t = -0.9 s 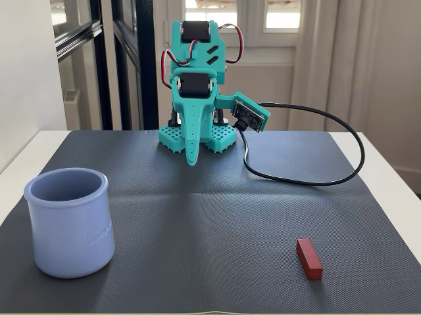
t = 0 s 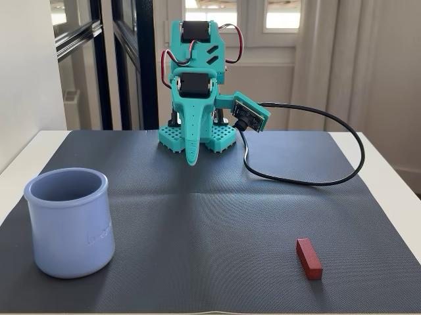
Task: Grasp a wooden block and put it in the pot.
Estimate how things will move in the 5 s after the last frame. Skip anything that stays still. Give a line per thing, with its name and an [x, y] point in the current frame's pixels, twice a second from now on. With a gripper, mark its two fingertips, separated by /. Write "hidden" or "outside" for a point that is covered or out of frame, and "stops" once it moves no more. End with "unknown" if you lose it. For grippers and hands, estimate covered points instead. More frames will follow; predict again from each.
red wooden block: [309, 259] [309, 259] [309, 259] [309, 259] [309, 259] [309, 259] [315, 259] [321, 259] [301, 249] [203, 187] [117, 150]
gripper: [192, 164]/[192, 164] [192, 164]/[192, 164] [219, 145]/[219, 145] [278, 162]/[268, 163] [312, 209]/[297, 212] [327, 239]/[301, 244] [336, 249]/[311, 254] [330, 258]/[319, 259] [322, 254]/[313, 256] [221, 176]/[211, 176] [110, 150]/[100, 148]

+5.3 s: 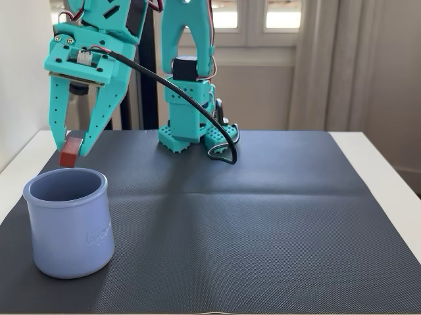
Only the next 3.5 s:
gripper: [79, 155]/[70, 153] [80, 158]/[60, 154] [106, 126]/[105, 125] [185, 72]/[185, 72] [199, 144]/[199, 143] [198, 164]/[198, 164] stops

